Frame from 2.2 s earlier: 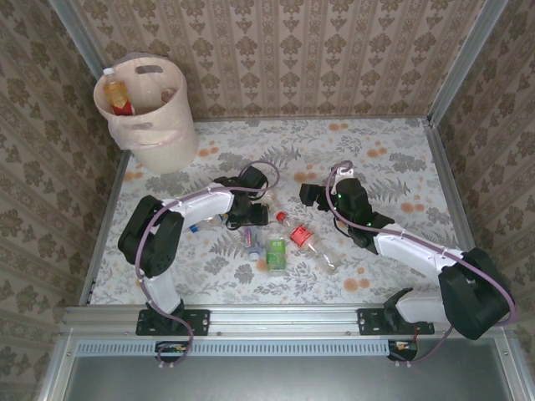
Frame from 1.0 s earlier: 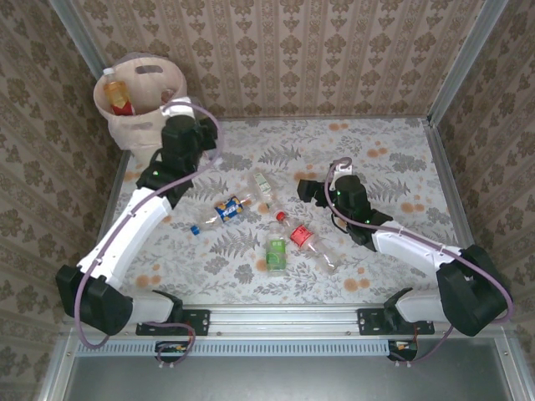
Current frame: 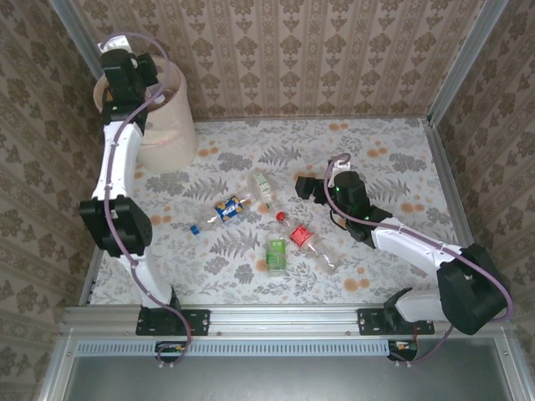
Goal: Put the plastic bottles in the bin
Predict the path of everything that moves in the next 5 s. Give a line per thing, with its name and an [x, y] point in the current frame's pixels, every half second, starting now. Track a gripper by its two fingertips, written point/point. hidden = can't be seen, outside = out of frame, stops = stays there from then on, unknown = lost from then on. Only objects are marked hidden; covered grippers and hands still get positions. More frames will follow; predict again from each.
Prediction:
blue-label bottle with blue cap: [224, 211] [224, 211] [224, 211] [224, 211] [224, 211] [224, 211] [224, 211] [224, 211] [222, 207] [214, 185] [207, 163]
robot's left gripper: [127, 62]/[143, 57] [143, 90]/[164, 83] [136, 82]/[161, 72] [153, 77]/[183, 71] [203, 96]/[232, 106] [221, 132]/[244, 151] [230, 173]/[247, 194] [235, 195]/[248, 213] [231, 202]/[241, 215] [221, 192]/[229, 198] [212, 158]/[222, 162]

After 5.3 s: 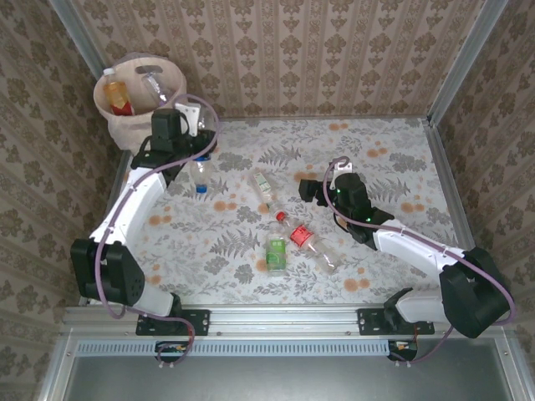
blue-label bottle with blue cap: [202, 150] [176, 110] [150, 70] [139, 71] [145, 94] [146, 96] [146, 97] [147, 98] [151, 97] [155, 96] [156, 96]
amber tea bottle: [118, 95] hidden hidden hidden hidden hidden hidden hidden hidden [126, 104] [126, 104]
robot's left gripper: [202, 134]/[213, 135] [172, 86]/[185, 84] [138, 45]/[152, 43] [112, 46]/[125, 42] [130, 79]/[140, 74] [124, 74]/[144, 62] [134, 74]/[143, 69] [126, 83]/[134, 78] [132, 88]/[152, 77] [169, 91]/[202, 85] [214, 129]/[245, 122]
robot's right gripper: [305, 180]/[333, 180] [306, 178]/[334, 177] [306, 177]/[334, 177] [309, 175]/[337, 175] [312, 175]/[341, 176] [312, 176]/[340, 176] [313, 179]/[341, 179] [314, 180]/[342, 180] [314, 182]/[343, 182] [312, 188]/[340, 189] [310, 190]/[339, 190]

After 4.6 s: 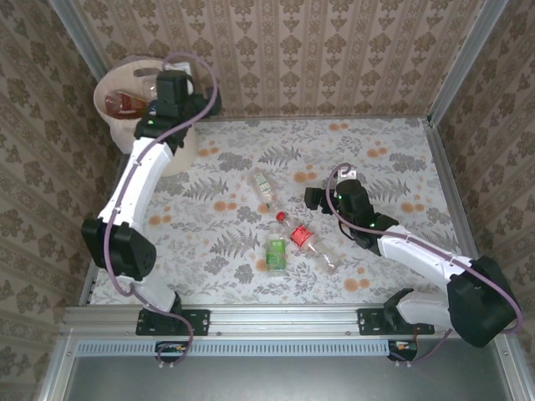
clear bottle with white-green label: [264, 188] [264, 188] [264, 188] [264, 188] [230, 159] [172, 111] [136, 85] [130, 93] [124, 102] [120, 110] hidden
robot's left gripper: [178, 99]/[211, 94] [223, 134]/[253, 127] [248, 180]/[274, 171] [251, 189]/[269, 182] [235, 175]/[249, 170] [172, 96]/[189, 91] [97, 44]/[118, 42] [104, 58]/[122, 60] [105, 61]/[131, 65] [126, 68]/[158, 71] [143, 74]/[175, 69]
robot's right gripper: [311, 189]/[340, 189] [311, 189]/[339, 190] [316, 187]/[346, 188] [322, 191]/[352, 192] [322, 191]/[352, 192] [314, 187]/[344, 187] [314, 185]/[343, 185] [313, 186]/[343, 185] [312, 187]/[341, 185] [311, 201]/[340, 198] [302, 238]/[329, 230]

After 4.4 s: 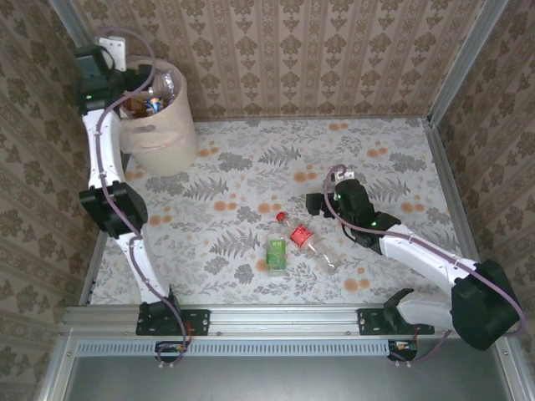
red-label cola bottle: [309, 242] [309, 242] [309, 242] [306, 222] [302, 196] [298, 170] [282, 160] [264, 151] [228, 139] [152, 97] [114, 81]
robot's left gripper: [115, 65]/[147, 68] [140, 69]/[173, 66] [155, 101]/[183, 89] [164, 105]/[190, 95] [199, 118]/[220, 108] [238, 142]/[255, 138] [262, 150]/[279, 153] [270, 151]/[280, 153] [231, 135]/[243, 134] [137, 84]/[155, 79] [108, 63]/[125, 56]
robot's right gripper: [312, 195]/[341, 193] [304, 233]/[331, 226] [303, 255]/[329, 245] [313, 254]/[333, 248] [313, 228]/[326, 225] [292, 190]/[305, 188] [266, 179]/[277, 175] [260, 181]/[274, 174] [271, 173]/[296, 162] [285, 171]/[314, 164] [286, 174]/[315, 168]

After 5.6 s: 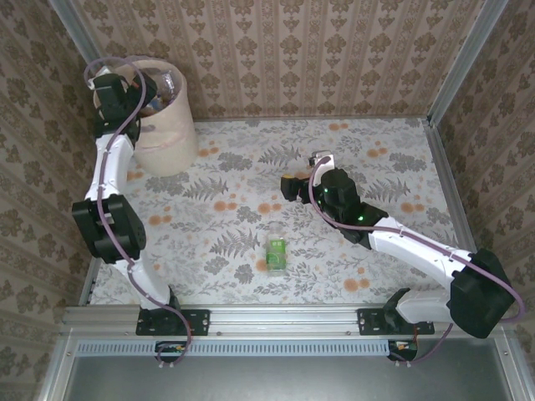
green-label bottle: [276, 251] [276, 251] [276, 251] [276, 251] [276, 251] [276, 251] [275, 251] [265, 248] [246, 223] [224, 184] [202, 149]
robot's left gripper: [126, 100]/[145, 81] [100, 71]/[122, 55] [135, 93]/[152, 82] [143, 84]/[168, 72] [218, 156]/[248, 152] [251, 217]/[280, 227] [257, 243]/[285, 253] [256, 245]/[273, 250] [245, 229]/[260, 231] [226, 197]/[240, 197] [187, 133]/[203, 129]
robot's right gripper: [286, 176]/[316, 170] [286, 176]/[316, 170] [286, 177]/[316, 171] [290, 181]/[319, 176] [308, 181]/[337, 183] [321, 185]/[350, 192] [322, 185]/[350, 192] [323, 187]/[352, 195] [311, 186]/[338, 189] [283, 182]/[309, 177] [276, 172]/[302, 167]

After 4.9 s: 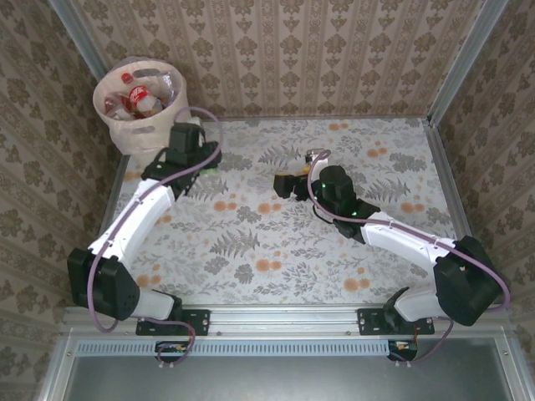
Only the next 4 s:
green-label bottle: [206, 154] [187, 131] [169, 108] [158, 94] stops
robot's left gripper: [198, 152]/[214, 149] [147, 84]/[164, 79] [137, 72]/[153, 64] [132, 86]/[157, 71] [143, 86]/[168, 71] [116, 136]/[146, 119] [128, 200]/[156, 183] [148, 202]/[178, 196] [156, 194]/[185, 191]
robot's right gripper: [277, 175]/[303, 170] [278, 173]/[305, 168] [283, 177]/[310, 171] [289, 179]/[316, 175] [298, 178]/[327, 175] [341, 171]/[372, 176] [371, 178]/[402, 185] [362, 185]/[392, 186] [361, 189]/[391, 189]

